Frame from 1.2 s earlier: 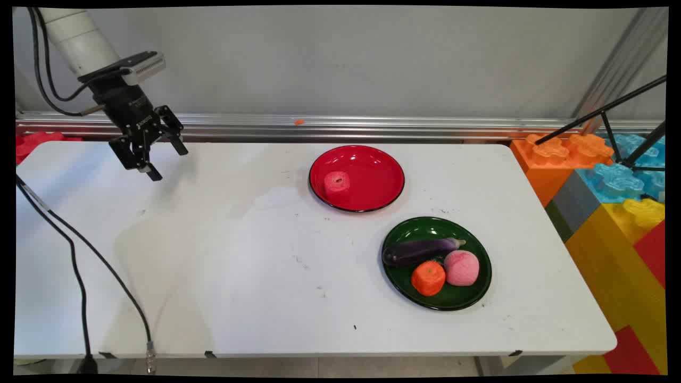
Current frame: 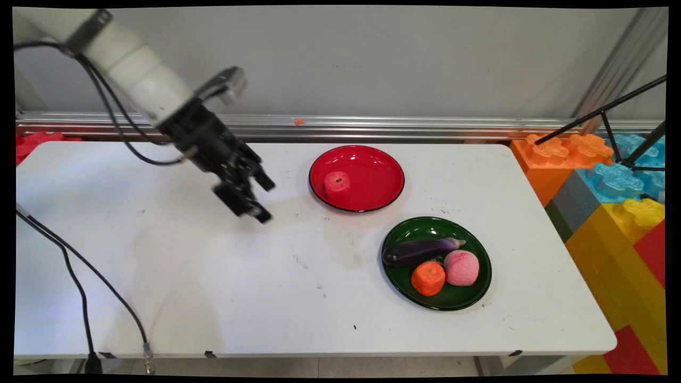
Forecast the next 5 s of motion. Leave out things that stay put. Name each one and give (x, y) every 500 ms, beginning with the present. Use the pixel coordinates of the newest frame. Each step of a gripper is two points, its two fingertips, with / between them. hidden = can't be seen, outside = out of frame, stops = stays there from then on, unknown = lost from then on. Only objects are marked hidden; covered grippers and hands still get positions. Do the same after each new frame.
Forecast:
purple eggplant: (420, 251) (420, 251) (420, 251) (420, 251) (420, 251) (420, 251) (420, 251) (420, 249) (420, 247) (422, 244) (428, 226)
black robot gripper: (266, 220)/(271, 187) (326, 227)/(326, 199) (387, 234)/(380, 210) (410, 239)/(402, 214) (428, 243)/(418, 217) (438, 249)/(427, 223) (440, 256)/(427, 230) (437, 257)/(428, 237) (432, 254)/(427, 240) (433, 251)/(428, 236) (437, 232)/(431, 217)

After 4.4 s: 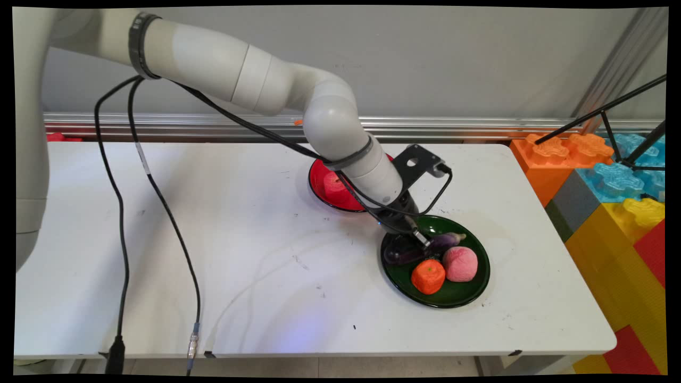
purple eggplant: (421, 248) (427, 230) (425, 213) (384, 211) (343, 228) (317, 245) (303, 261) (305, 273) (306, 279) (305, 283) (303, 288)
black robot gripper: (432, 254)/(427, 239) (436, 235)/(431, 221) (434, 218)/(429, 204) (392, 216)/(387, 202) (348, 233)/(345, 219) (318, 252)/(317, 237) (300, 269)/(301, 254) (301, 280)/(302, 265) (302, 287)/(303, 270) (302, 292)/(302, 271) (302, 298)/(300, 271)

